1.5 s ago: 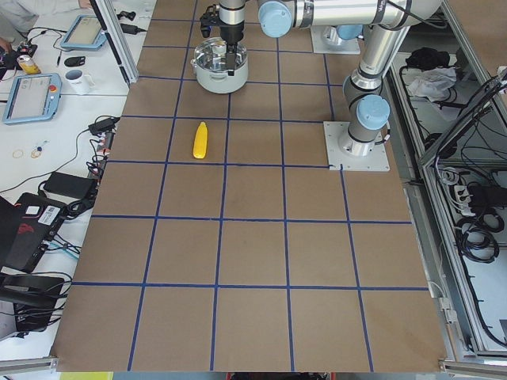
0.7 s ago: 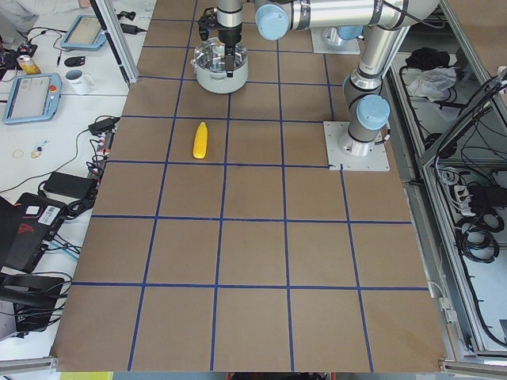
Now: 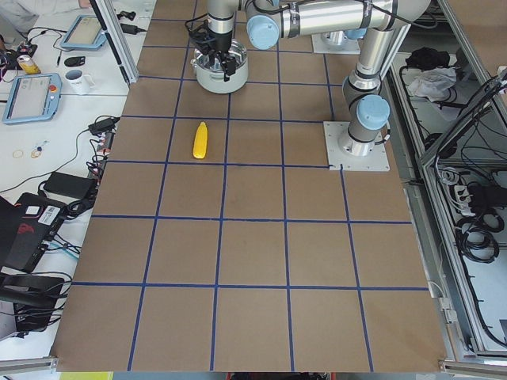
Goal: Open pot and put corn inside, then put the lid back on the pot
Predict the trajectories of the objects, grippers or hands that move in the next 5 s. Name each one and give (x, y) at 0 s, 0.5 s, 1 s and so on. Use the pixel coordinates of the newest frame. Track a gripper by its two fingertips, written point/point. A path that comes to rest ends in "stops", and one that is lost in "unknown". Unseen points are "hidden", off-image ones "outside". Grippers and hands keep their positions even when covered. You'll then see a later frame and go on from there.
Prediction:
yellow corn cob: (200, 140) (200, 140) (200, 140) (200, 140) (200, 140) (200, 140) (201, 140) (201, 140) (201, 126) (199, 98) (200, 70)
glass pot lid: (220, 54) (220, 54) (220, 54) (220, 54) (219, 51) (218, 35) (218, 6) hidden hidden hidden hidden
robot's left gripper: (224, 84)/(209, 71) (215, 106)/(194, 97) (211, 121)/(191, 114) (207, 132)/(187, 126) (210, 138)/(190, 133) (211, 142)/(192, 138) (212, 145)/(193, 141) (209, 146)/(198, 144) (204, 138)/(195, 136) (204, 101)/(195, 99) (206, 65)/(198, 62)
robot's right gripper: (211, 35)/(212, 24) (213, 51)/(214, 39) (215, 54)/(216, 42) (216, 54)/(217, 45) (215, 53)/(216, 46) (212, 38)/(213, 32) outside outside outside stops

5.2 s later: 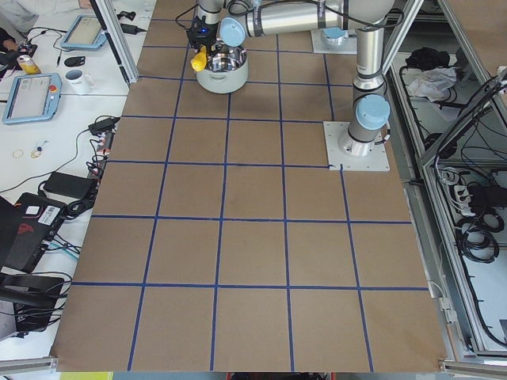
yellow corn cob: (200, 58) (208, 53) (213, 51) (215, 57) (216, 62) stops
robot's left gripper: (207, 58)/(200, 55) (215, 52)/(208, 49) (218, 54)/(211, 51) (221, 56)/(211, 52) (222, 52)/(207, 45) (214, 49)/(201, 35) (202, 68)/(193, 51) (209, 76)/(205, 61) (217, 72)/(213, 57) (219, 72)/(217, 58) (221, 72)/(219, 58)
robot's right gripper: outside outside outside outside outside outside outside (209, 16)/(209, 10) (212, 36)/(212, 30) (213, 48)/(214, 41) (214, 51)/(215, 44)

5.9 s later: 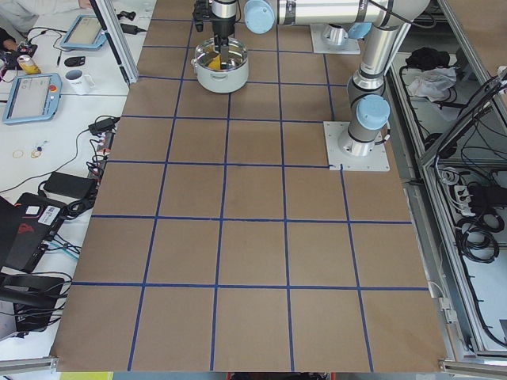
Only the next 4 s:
robot's right gripper: (216, 53)/(217, 46) (216, 53)/(217, 46) (212, 43)/(213, 31) outside outside stops

